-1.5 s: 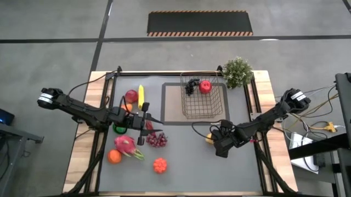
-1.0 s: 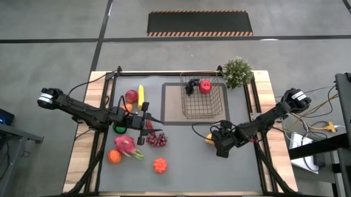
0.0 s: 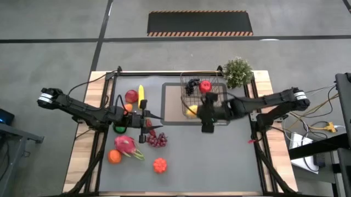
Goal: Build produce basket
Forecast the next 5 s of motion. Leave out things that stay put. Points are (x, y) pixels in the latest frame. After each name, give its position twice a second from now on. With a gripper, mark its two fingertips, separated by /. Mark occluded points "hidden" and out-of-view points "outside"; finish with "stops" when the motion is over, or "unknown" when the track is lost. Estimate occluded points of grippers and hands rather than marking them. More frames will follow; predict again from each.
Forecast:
yellow mango: (195, 112) (198, 109) (201, 107) (202, 104) (200, 102) stops
purple-red sweet potato: (150, 129) (150, 129) (150, 129) (150, 129) (150, 129) (150, 129) (150, 129) (150, 129) (150, 129) (153, 127) (163, 118)
robot's left gripper: (163, 119)/(163, 125) (163, 119)/(163, 125) (163, 119)/(163, 125) (163, 119)/(163, 125) (164, 119)/(163, 125) (164, 119)/(164, 124) (155, 120)/(155, 127) (153, 121)/(149, 129) (151, 122)/(147, 129) (150, 124)/(149, 126) (161, 114)/(161, 117)
robot's right gripper: (199, 115)/(199, 107) (201, 106)/(201, 100) (201, 108)/(201, 102) (202, 109)/(202, 101) (203, 106)/(203, 99) (199, 112)/(199, 104) (200, 124)/(199, 115) (200, 126)/(199, 117) (201, 126)/(199, 117) (199, 126)/(198, 118) (191, 123)/(189, 114)

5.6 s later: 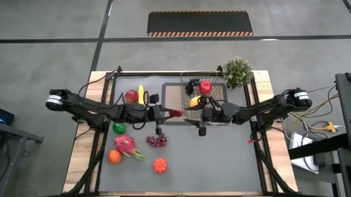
yellow mango: (199, 101) (199, 101) (199, 101) (199, 101) (199, 101) (201, 102) (205, 104) stops
purple-red sweet potato: (174, 113) (180, 113) (182, 114) (195, 99) (200, 90) (198, 95) (197, 102) (196, 106) stops
robot's left gripper: (174, 111)/(175, 114) (179, 112)/(179, 115) (178, 109)/(180, 118) (176, 107)/(177, 117) (175, 106)/(177, 116) (172, 103)/(174, 114) (169, 101)/(172, 111) (160, 98)/(165, 106) (146, 97)/(152, 103) (142, 103)/(142, 111) (142, 104)/(142, 110)
robot's right gripper: (184, 119)/(184, 109) (177, 117)/(178, 109) (178, 115)/(178, 112) (192, 96)/(193, 94) (196, 83)/(198, 82) (191, 85)/(194, 83) (192, 84)/(197, 81) (197, 84)/(202, 81) (194, 93)/(199, 88) stops

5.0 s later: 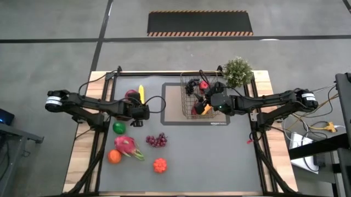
yellow banana: (141, 97) (145, 94) (162, 95) (174, 96) (175, 98) (175, 100) (184, 94) (190, 90) (192, 89) (193, 87) (189, 86)
robot's left gripper: (142, 104)/(142, 110) (144, 106)/(144, 106) (158, 105)/(158, 105) (166, 104)/(166, 104) (167, 102)/(167, 103) (166, 99)/(168, 104) (160, 93)/(162, 101) stops
robot's right gripper: (195, 94)/(199, 89) (195, 95)/(199, 90) (185, 110)/(187, 100) (172, 114)/(175, 103) (170, 104)/(172, 99) (171, 103)/(173, 99) (178, 98)/(180, 94) (192, 87)/(195, 84) (189, 87)/(192, 85) (188, 85)/(192, 82) (187, 84)/(192, 80)

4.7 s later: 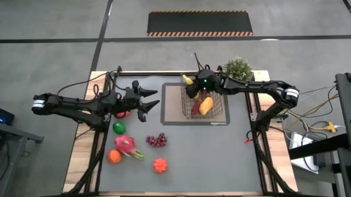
robot's left gripper: (158, 92)/(160, 100) (158, 92)/(160, 100) (160, 96)/(162, 104) (151, 94)/(156, 99) (138, 91)/(144, 94) (130, 90)/(140, 94) (128, 92)/(138, 97) stops
robot's right gripper: (188, 85)/(193, 81) (187, 83)/(193, 78) (192, 85)/(197, 80) (195, 101)/(198, 94) (193, 106)/(196, 99) stops

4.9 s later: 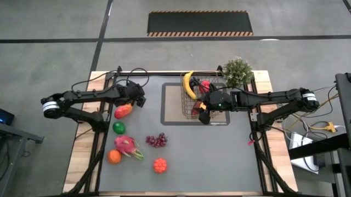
dark red pomegranate: hidden hidden hidden hidden (157, 89) (168, 91) (177, 94) (178, 97) stops
robot's left gripper: (128, 90)/(139, 97) (124, 93)/(136, 99) (126, 94)/(138, 100) (130, 92)/(140, 98) (156, 85)/(161, 94) (169, 86)/(171, 97) (179, 90)/(179, 100) (181, 93)/(179, 104) (181, 95)/(179, 106) stops
robot's right gripper: (194, 108)/(196, 101) (194, 108)/(196, 101) (194, 108)/(197, 101) (193, 109)/(196, 101) (187, 113)/(189, 104) (189, 114)/(191, 102) (181, 109)/(185, 96) (181, 106)/(185, 94) (180, 107)/(183, 95) stops

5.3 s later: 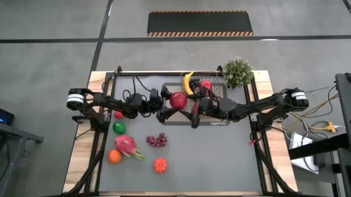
dark red pomegranate: (178, 101) (179, 103) (179, 102) (179, 102) (183, 97) (195, 90) (200, 91) (202, 94) stops
robot's left gripper: (182, 98)/(181, 109) (183, 101)/(181, 113) (183, 101)/(181, 112) (183, 100)/(181, 113) (179, 97)/(178, 109) (170, 95)/(169, 109) (168, 95)/(166, 108) stops
robot's right gripper: (179, 109)/(183, 96) (179, 111)/(182, 96) (179, 110)/(181, 97) (179, 110)/(181, 97) (182, 104)/(186, 92) (196, 96)/(202, 85) (202, 98)/(207, 90) (201, 100)/(207, 92) (201, 99)/(207, 90) (205, 95)/(208, 90) (203, 93)/(204, 92)

